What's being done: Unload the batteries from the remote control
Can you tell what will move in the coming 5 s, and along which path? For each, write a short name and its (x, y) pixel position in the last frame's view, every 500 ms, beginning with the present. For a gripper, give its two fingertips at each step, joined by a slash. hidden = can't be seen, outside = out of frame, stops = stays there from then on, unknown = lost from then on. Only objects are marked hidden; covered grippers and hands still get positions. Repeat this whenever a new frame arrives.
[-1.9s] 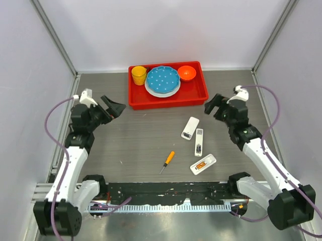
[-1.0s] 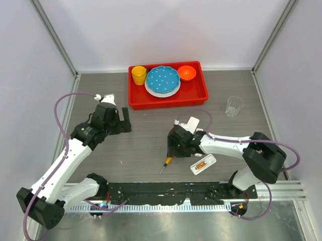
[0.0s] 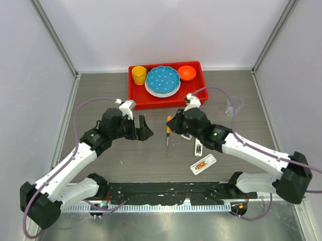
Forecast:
orange-handled screwdriver: (168, 130) (171, 127) (171, 127) (165, 130) (165, 132) (167, 132) (170, 132) (187, 123) (200, 122) (211, 122) (210, 123)
robot's left gripper: (139, 131)/(153, 133) (170, 135)/(179, 138) (176, 135)/(177, 135) (166, 139)/(167, 139) (166, 140)/(167, 141) (166, 141)/(168, 142) (156, 139)/(169, 144) (141, 138)/(157, 140) (168, 136)/(184, 142) (180, 135)/(194, 142) (185, 133)/(193, 137)
robot's right gripper: (169, 124)/(171, 124) (174, 120)/(176, 121) (173, 119)/(175, 119) (171, 116)/(183, 117) (164, 120)/(171, 121) (164, 123)/(167, 124) (169, 124)/(171, 124) (189, 115)/(191, 115) (203, 115)/(206, 115) (214, 113)/(217, 114) (213, 115)/(216, 115)

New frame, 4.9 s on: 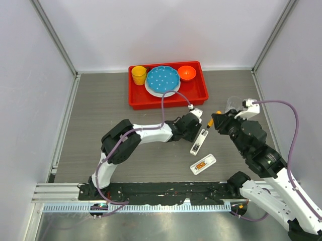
orange-handled screwdriver: (211, 123) (201, 126) (197, 128) (194, 129) (193, 130) (193, 131) (194, 131) (208, 131) (216, 131) (211, 132) (199, 135)
wide white remote control: (192, 128) (178, 142) (177, 145) (177, 145) (179, 145) (179, 145) (179, 145) hidden (179, 144) (177, 143) (175, 143)
slim white remote control: (199, 142) (199, 142) (199, 142) (199, 142) (199, 142) (199, 142) (199, 142) hidden hidden (182, 149) (182, 149)
robot's left gripper: (186, 132)/(194, 137) (169, 147)/(176, 152) (165, 150)/(178, 158) (155, 152)/(169, 158) (154, 150)/(168, 156) (154, 151)/(168, 156) (162, 149)/(175, 156) (186, 143)/(199, 152) (191, 149)/(198, 154) (183, 151)/(188, 155) (171, 157)/(176, 161)
robot's right gripper: (213, 115)/(216, 115) (203, 118)/(206, 118) (198, 120)/(201, 121) (195, 121)/(198, 121) (195, 121)/(197, 122) (195, 123)/(197, 123) (195, 123)/(198, 123) (215, 122)/(217, 123) (220, 123)/(223, 124) (215, 122)/(217, 123) (204, 125)/(206, 126)

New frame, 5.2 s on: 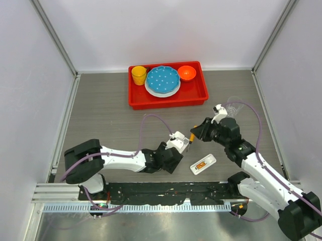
orange-handled screwdriver: (192, 138) (188, 137) (188, 137) (187, 138) (184, 137) (182, 137) (181, 137) (180, 137) (180, 137) stops
robot's left gripper: (163, 157)/(174, 165) (159, 159)/(171, 167) (168, 155)/(179, 162) (164, 155)/(175, 161) (164, 153)/(174, 159) (165, 152)/(174, 157) (166, 153)/(175, 158) (167, 156)/(175, 161) stops
robot's right gripper: (192, 130)/(195, 130) (188, 129)/(190, 129) (189, 129)/(191, 129) (188, 130)/(190, 130) (185, 130)/(187, 130) (183, 129)/(185, 129) (181, 129)/(183, 129) (180, 129)/(182, 129) (181, 129)/(183, 129) (182, 132)/(184, 132) (181, 133)/(184, 133)

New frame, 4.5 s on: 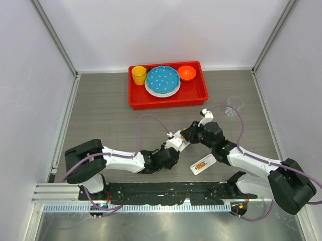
robot's left gripper: (168, 157)/(173, 161) (168, 157)/(173, 161) (167, 157)/(173, 161) (168, 157)/(173, 161) (168, 157)/(173, 161) (168, 157)/(173, 161) (168, 157)/(173, 161) (168, 157)/(173, 161) (167, 157)/(173, 160) (167, 157)/(173, 160) (167, 159)/(178, 166)
robot's right gripper: (182, 133)/(184, 133) (181, 133)/(183, 133) (182, 133)/(184, 133) (179, 136)/(181, 136) (185, 130)/(188, 130) (184, 133)/(186, 133) (182, 133)/(184, 133) (181, 133)/(183, 133) (179, 132)/(182, 132) (175, 140)/(176, 141) (182, 134)/(184, 135)

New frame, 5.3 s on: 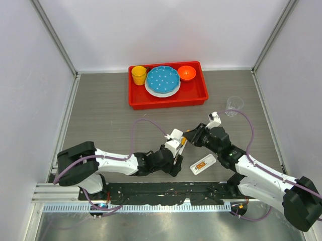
orange-handled screwdriver: (183, 141) (184, 144) (184, 145) (182, 142) (175, 134) (172, 136) (170, 136) (171, 133) (171, 134) (171, 135) (180, 135)
robot's left gripper: (170, 162)/(181, 169) (158, 153)/(172, 160) (153, 151)/(166, 156) (157, 157)/(168, 160) (157, 153)/(168, 156) (156, 154)/(167, 157) (155, 155)/(166, 158) (155, 156)/(166, 158) (155, 157)/(166, 159) (156, 156)/(167, 159) (172, 154)/(184, 160)
robot's right gripper: (184, 134)/(187, 135) (185, 136)/(188, 136) (184, 138)/(187, 138) (183, 134)/(186, 134) (177, 125)/(179, 125) (171, 130)/(174, 130) (171, 128)/(173, 129) (172, 126)/(175, 126) (169, 130)/(172, 130) (170, 128)/(173, 128) (183, 125)/(186, 125)

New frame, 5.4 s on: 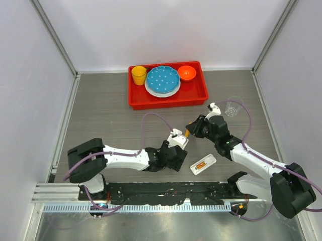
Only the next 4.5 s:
orange-handled screwdriver: (186, 135) (185, 137) (181, 137) (181, 137) (181, 137) (180, 138) (180, 138) (183, 137) stops
robot's left gripper: (168, 156)/(180, 162) (168, 157)/(176, 162) (169, 158)/(175, 161) (164, 157)/(176, 165) (167, 156)/(175, 161) (166, 159)/(171, 162) (167, 160)/(170, 161) (163, 154)/(175, 162) stops
robot's right gripper: (187, 127)/(190, 127) (185, 129)/(188, 130) (180, 132)/(182, 132) (181, 130)/(184, 130) (181, 130)/(184, 130) (177, 131)/(180, 131) (181, 130)/(183, 130) (184, 129)/(186, 129) (185, 131)/(187, 131) (184, 132)/(187, 132)

